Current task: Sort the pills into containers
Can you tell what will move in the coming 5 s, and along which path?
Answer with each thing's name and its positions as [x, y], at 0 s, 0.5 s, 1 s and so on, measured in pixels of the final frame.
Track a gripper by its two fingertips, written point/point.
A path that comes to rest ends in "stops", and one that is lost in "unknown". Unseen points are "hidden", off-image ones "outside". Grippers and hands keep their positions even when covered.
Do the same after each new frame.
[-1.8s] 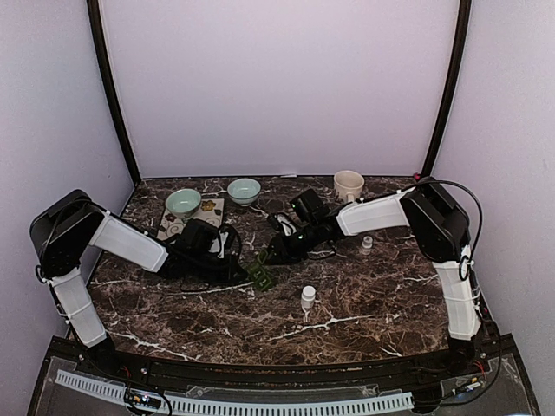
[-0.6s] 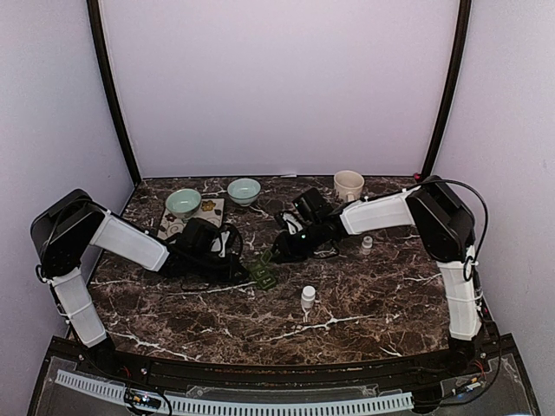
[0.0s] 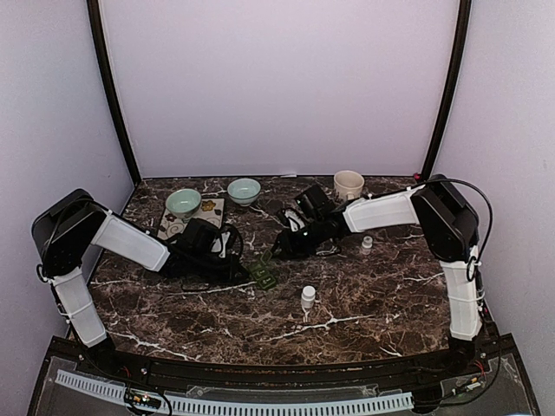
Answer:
robot's right gripper: [270, 255]/[280, 256] [269, 252]/[279, 253] [268, 254]/[277, 254] [263, 257]/[273, 258] [260, 264]/[271, 265] [257, 262]/[267, 263] [256, 267]/[267, 267] [255, 267]/[265, 266] [255, 266]/[264, 265] [253, 266]/[264, 265] [258, 260]/[271, 260]

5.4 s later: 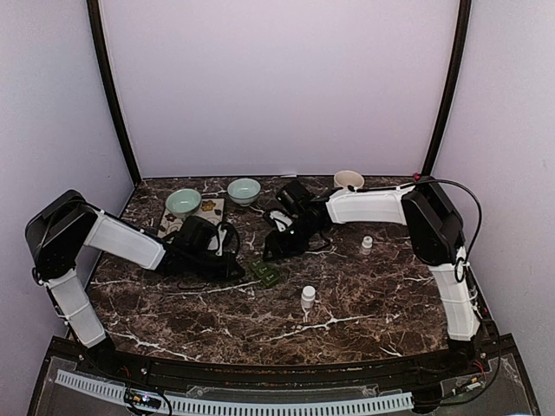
green pill organizer: [265, 274] [265, 274] [265, 274] [265, 274] [265, 274] [266, 274] [257, 263] [253, 250] [250, 248] [246, 246] [243, 245]
robot's left gripper: [243, 273]/[244, 273] [239, 261]/[242, 261] [233, 266]/[238, 265] [231, 270]/[237, 268] [230, 269]/[238, 267] [229, 267]/[240, 263] [227, 268]/[236, 261] [236, 249]/[242, 245] [241, 250]/[249, 245] [239, 249]/[247, 243] [236, 247]/[245, 241]
robot's right gripper: [264, 259]/[278, 257] [258, 262]/[273, 254] [256, 269]/[273, 258] [259, 276]/[276, 264] [261, 283]/[277, 271] [265, 284]/[276, 275] [260, 275]/[271, 268] [254, 263]/[265, 257] [252, 259]/[263, 253] [250, 254]/[262, 248] [245, 255]/[257, 249]

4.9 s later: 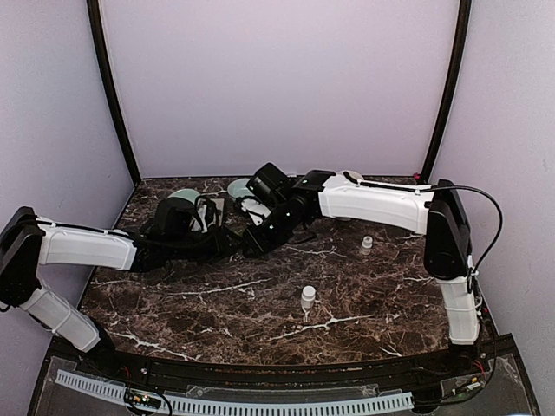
robot's left gripper: [236, 248]/[245, 242] [228, 241]/[237, 234] [225, 240]/[235, 232] [224, 235]/[234, 227] [227, 233]/[234, 228] [228, 232]/[234, 227] [228, 234]/[234, 229] [229, 227]/[234, 222] stops
robot's right gripper: [246, 255]/[258, 248] [245, 259]/[256, 254] [241, 251]/[252, 247] [240, 254]/[251, 249] [238, 255]/[249, 250] [237, 255]/[250, 249] [230, 240]/[247, 232] [231, 249]/[247, 238] [232, 244]/[247, 233] stops

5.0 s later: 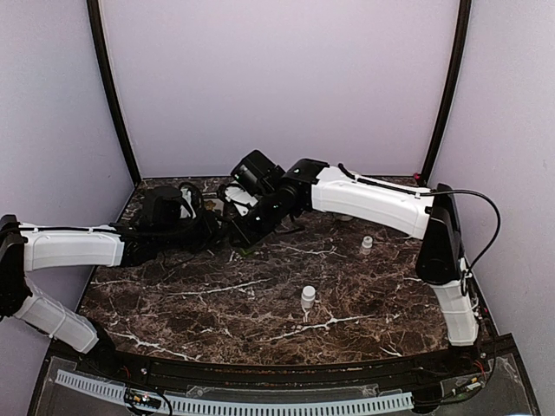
green pill organizer: [241, 242] [240, 244] [241, 242] [238, 245] [239, 245] [241, 244] [248, 243] [263, 245] [276, 265] [281, 273] [283, 272]
robot's right gripper: [233, 242]/[245, 234] [234, 243]/[245, 237] [234, 237]/[246, 233] [241, 231]/[255, 227] [247, 235]/[256, 232] [251, 233]/[252, 233] [257, 234]/[258, 234] [273, 232]/[273, 232] [285, 257]/[285, 257] [291, 263]/[295, 263] [292, 261]/[301, 261]

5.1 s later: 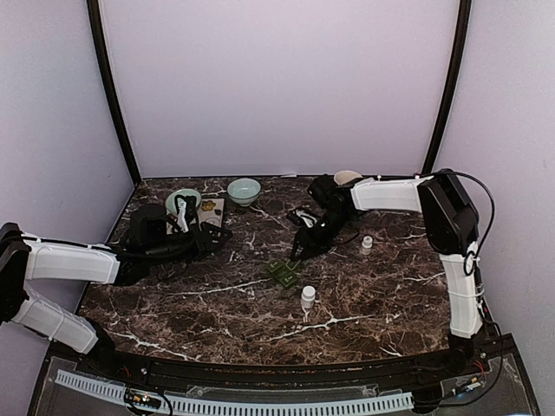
white pill bottle: [308, 297] [308, 297] [308, 297] [308, 297] [308, 297] [308, 297] [308, 297] [307, 297] [304, 293] [290, 265] [269, 223]
robot's left gripper: [224, 240]/[231, 234] [224, 242]/[232, 236] [223, 243]/[232, 238] [223, 244]/[232, 239] [223, 244]/[232, 239] [223, 244]/[232, 239] [223, 245]/[232, 240] [222, 247]/[231, 242] [222, 247]/[231, 242] [231, 234]/[238, 229] [245, 217]/[246, 214]
robot's right gripper: [293, 259]/[302, 258] [296, 229]/[307, 227] [294, 259]/[308, 250] [301, 282]/[316, 270] [301, 292]/[316, 280] [301, 297]/[316, 285] [301, 297]/[315, 286] [303, 298]/[314, 289] [304, 296]/[311, 290] [292, 249]/[299, 246] [275, 215]/[280, 215]

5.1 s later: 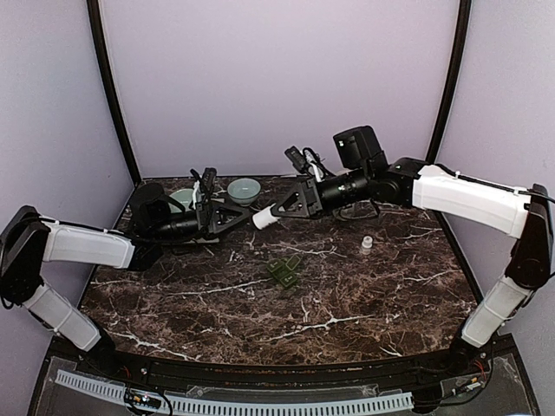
white pill bottle: [266, 217] [262, 209] [256, 210] [255, 204] [257, 201] [259, 197] [263, 191] [267, 184] [265, 179] stops
robot's left gripper: [248, 217]/[248, 213] [250, 212]/[246, 207] [252, 211]/[247, 206] [252, 210]/[247, 205] [253, 206]/[249, 203] [259, 202]/[255, 197] [265, 193]/[259, 185] [268, 192]/[261, 184] [269, 188]/[262, 182] [258, 183]/[255, 180] [257, 187]/[256, 187]
robot's right gripper: [274, 211]/[278, 212] [270, 202]/[273, 204] [264, 204]/[267, 207] [262, 198]/[265, 201] [262, 197]/[264, 200] [270, 197]/[271, 195] [275, 189]/[277, 183] [272, 195]/[276, 182] [277, 214]/[285, 199] [291, 184]/[300, 188] [282, 170]/[290, 183]

